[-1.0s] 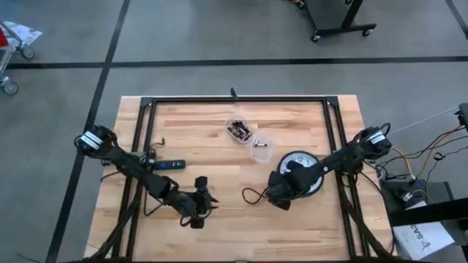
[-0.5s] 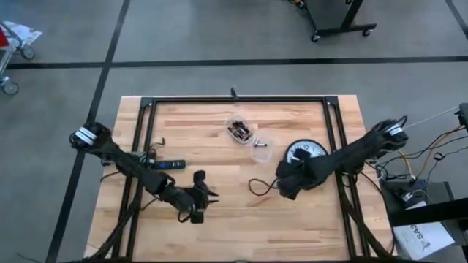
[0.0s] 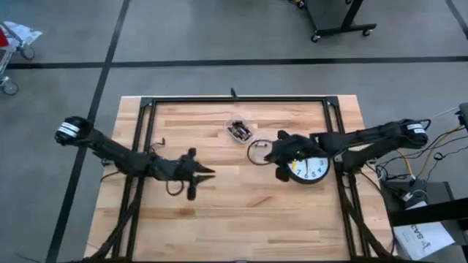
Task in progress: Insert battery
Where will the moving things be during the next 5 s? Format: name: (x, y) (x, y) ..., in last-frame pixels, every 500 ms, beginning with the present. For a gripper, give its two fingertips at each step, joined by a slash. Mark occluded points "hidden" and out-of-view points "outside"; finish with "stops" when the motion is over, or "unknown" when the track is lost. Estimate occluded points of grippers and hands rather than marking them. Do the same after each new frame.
left gripper: (216, 172)/(216, 176) (200, 158)/(200, 162) (195, 155)/(195, 159) (190, 153)/(189, 156) (185, 151)/(184, 154) (184, 151)/(184, 154) (185, 152)/(185, 155) (186, 153)/(186, 156) (187, 155)/(186, 158) (187, 158)/(186, 159) (187, 160)/(186, 161)
right gripper: (263, 158)/(263, 160) (266, 158)/(266, 159) (277, 157)/(277, 159) (286, 157)/(286, 159) (294, 158)/(294, 159) stops

